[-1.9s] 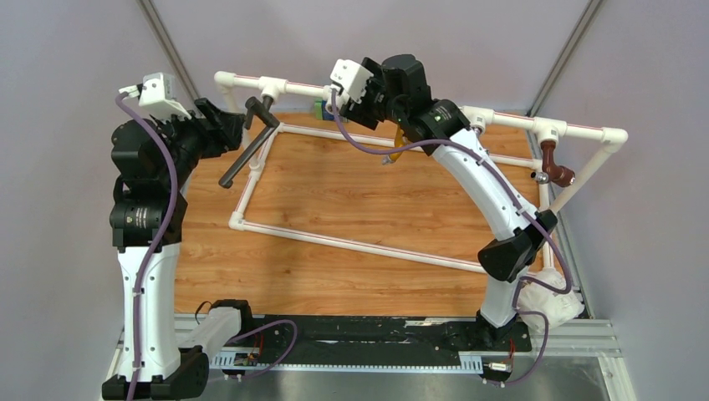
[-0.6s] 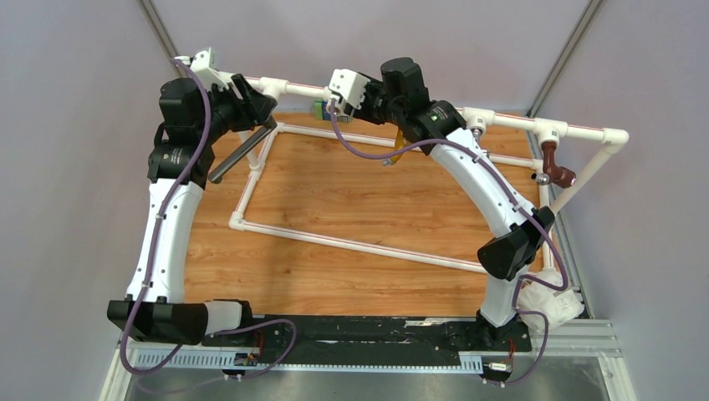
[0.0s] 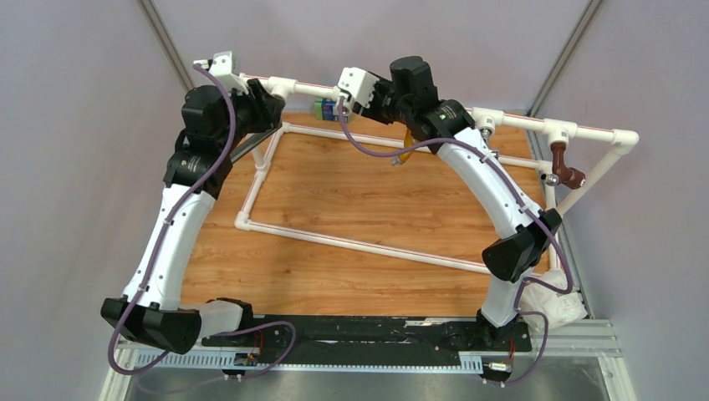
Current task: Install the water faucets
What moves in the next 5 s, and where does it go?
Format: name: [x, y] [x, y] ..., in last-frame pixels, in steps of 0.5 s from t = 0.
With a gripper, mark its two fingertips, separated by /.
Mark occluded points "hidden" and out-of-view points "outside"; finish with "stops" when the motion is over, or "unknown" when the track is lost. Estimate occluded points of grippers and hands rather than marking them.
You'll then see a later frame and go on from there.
robot's left gripper: [270, 104]/[286, 102] [283, 104]/[288, 104] [283, 112]/[293, 118] [298, 106]/[328, 125] [206, 100]/[243, 96] [237, 119]/[258, 111] [266, 106]/[282, 105] [297, 121]/[306, 124] [263, 96]/[290, 102] [245, 99]/[277, 102] [268, 106]/[279, 110]

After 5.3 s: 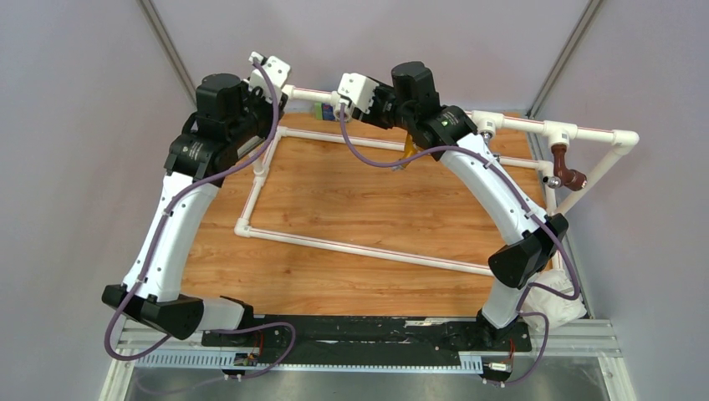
dark gray long-spout faucet: [250, 141] hidden hidden hidden hidden hidden [249, 137] [251, 139] [261, 146] [270, 152] [270, 152]
robot's left gripper: [275, 107]/[285, 113] [279, 106]/[300, 117] [284, 106]/[296, 109] [301, 119]/[301, 119] [309, 155]/[320, 155] [286, 114]/[306, 117] [235, 109]/[263, 106] [263, 109]/[271, 109] [282, 110]/[300, 115] [294, 121]/[313, 125] [225, 110]/[253, 103]

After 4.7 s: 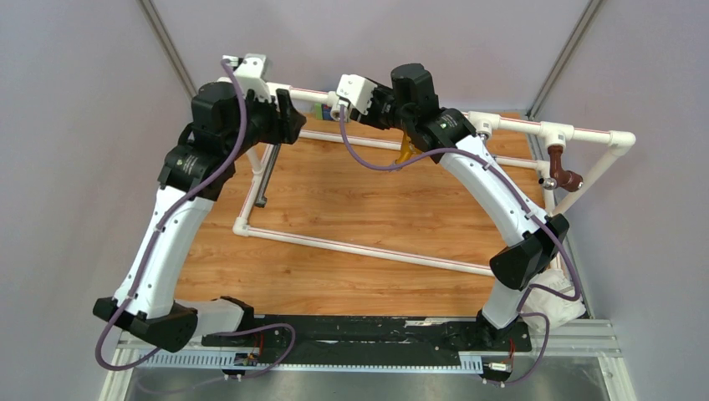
dark gray long-spout faucet: [270, 152] [270, 152] [266, 151] [267, 135] [268, 125] hidden [247, 136] stops
robot's left gripper: [280, 114]/[303, 117] [239, 120]/[263, 111] [260, 112]/[272, 107] [269, 104]/[285, 104] [310, 125]/[319, 125] [306, 135]/[315, 135] [294, 98]/[311, 97] [229, 95]/[252, 89] [248, 106]/[256, 103] [257, 104]/[265, 103] [259, 104]/[272, 102]

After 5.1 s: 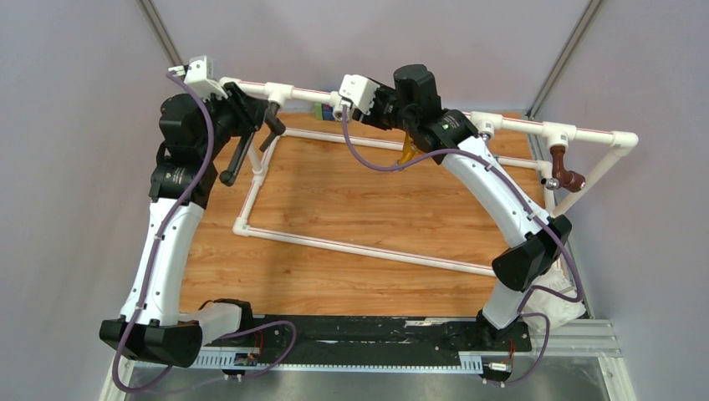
dark gray long-spout faucet: [251, 136] [253, 137] [254, 138] [255, 138] [250, 129] [245, 121] [245, 120] [246, 122] hidden hidden hidden
robot's left gripper: [260, 104]/[271, 102] [265, 103]/[285, 103] [259, 104]/[289, 109] [254, 106]/[276, 107] [267, 109]/[277, 111] [275, 109]/[285, 115] [278, 110]/[288, 117] [274, 106]/[303, 122] [273, 105]/[287, 115] [266, 110]/[285, 123] [271, 112]/[281, 119]

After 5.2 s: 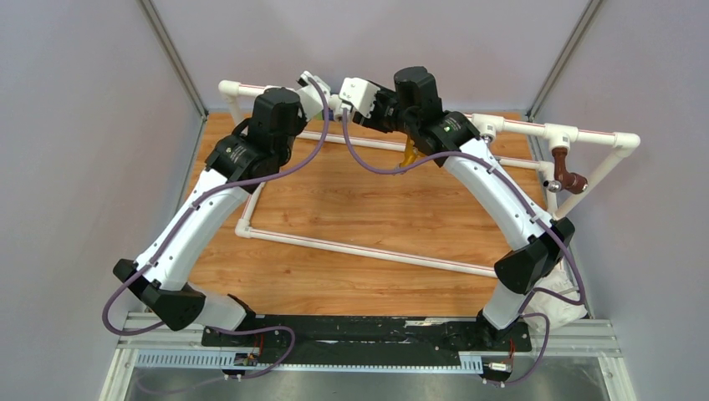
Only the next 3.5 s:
robot's left gripper: [272, 113]/[282, 121] [271, 113]/[282, 122] [219, 97]/[256, 102] [167, 147]/[210, 139] [140, 174]/[183, 161] [146, 204]/[186, 190] [164, 221]/[198, 205] [181, 224]/[213, 208]
robot's right gripper: [366, 113]/[371, 100] [365, 114]/[370, 101] [350, 121]/[360, 94] [347, 122]/[361, 88] [370, 98]/[405, 59] [461, 142]/[510, 126] [502, 185]/[551, 178] [481, 199]/[526, 191]

